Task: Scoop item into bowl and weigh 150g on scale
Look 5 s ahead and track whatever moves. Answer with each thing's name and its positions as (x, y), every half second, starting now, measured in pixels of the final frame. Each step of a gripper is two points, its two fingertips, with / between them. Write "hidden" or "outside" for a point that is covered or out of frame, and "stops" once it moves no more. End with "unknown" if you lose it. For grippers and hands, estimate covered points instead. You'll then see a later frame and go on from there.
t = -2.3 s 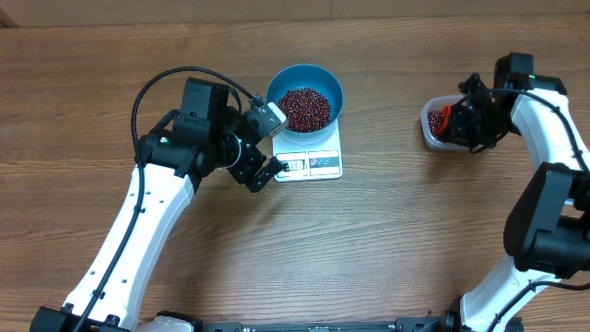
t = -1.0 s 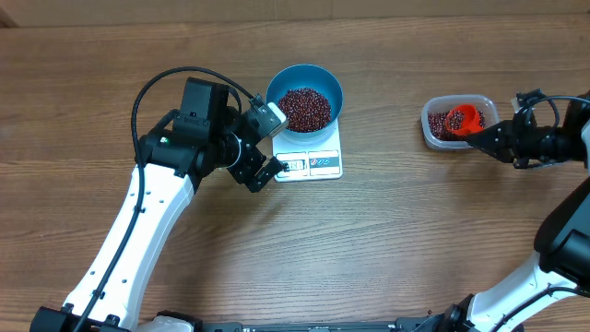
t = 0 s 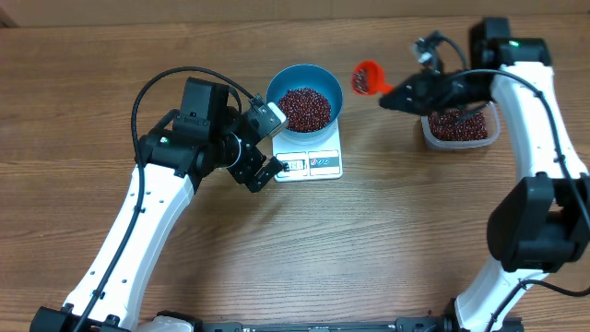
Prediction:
red scoop with blue handle: (375, 83) (354, 82) (333, 81) (329, 83) (326, 85) (334, 83) (340, 81) (338, 81) (330, 90) stops
robot's right gripper: (379, 103)/(379, 103) (344, 99)/(344, 99) (335, 103)/(335, 103) (334, 108)/(334, 108) (331, 110)/(331, 110) (339, 104)/(339, 104) (346, 98)/(346, 98) (345, 99)/(345, 99) (336, 110)/(336, 110) (335, 115)/(335, 115) (339, 114)/(339, 114)

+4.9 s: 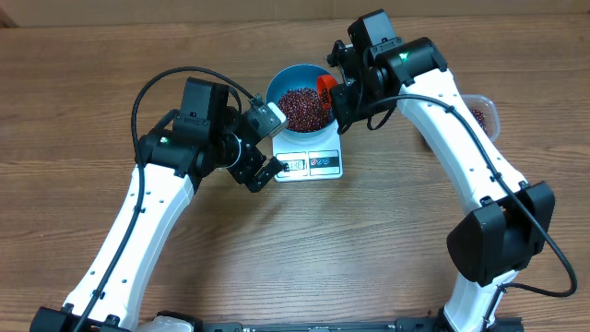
red scoop with blue handle: (329, 93) (328, 92) (329, 90) (330, 93) (357, 81) (355, 82) (385, 82) (449, 85) (485, 101) (481, 115) hidden
robot's right gripper: (339, 114)/(339, 114) (340, 114)/(340, 114) (341, 114)/(341, 114) (342, 110)/(342, 110) (365, 100)/(365, 100) (364, 101)/(364, 101) (385, 99)/(385, 99) (464, 107)/(464, 107) (487, 121)/(487, 121) (474, 132)/(474, 132) (475, 132)/(475, 132)

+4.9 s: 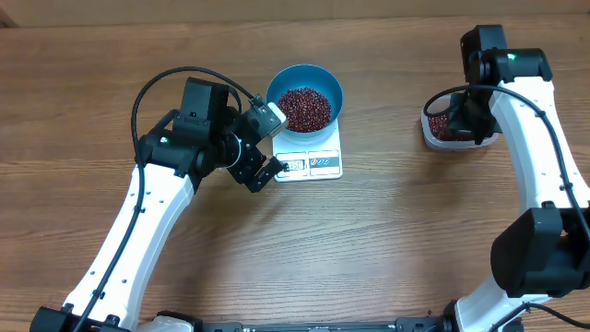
robot's right gripper: (476, 133)/(476, 133) (456, 128)/(456, 128) (441, 129)/(459, 148) (438, 135)/(466, 162) (463, 140)/(505, 160) (463, 150)/(507, 167) (464, 166)/(512, 178) (457, 167)/(510, 165) (443, 182)/(505, 161) (432, 191)/(489, 170) (430, 194)/(487, 173)

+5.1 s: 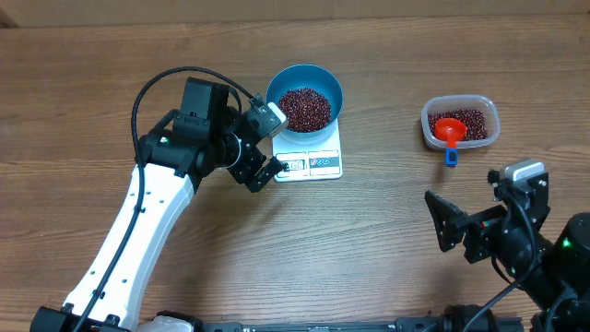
robot's left gripper: (253, 131)/(282, 167) (253, 131)/(282, 167) (253, 131)/(282, 167) (253, 131)/(282, 167) (253, 131)/(282, 167) (253, 131)/(282, 167) (253, 131)/(282, 167) (246, 130)/(277, 166) (195, 138)/(240, 175) (193, 171)/(240, 199) (175, 187)/(225, 201)
robot's right gripper: (429, 197)/(485, 176) (423, 184)/(479, 161) (414, 185)/(468, 165) (406, 190)/(456, 174) (406, 193)/(455, 180) stops

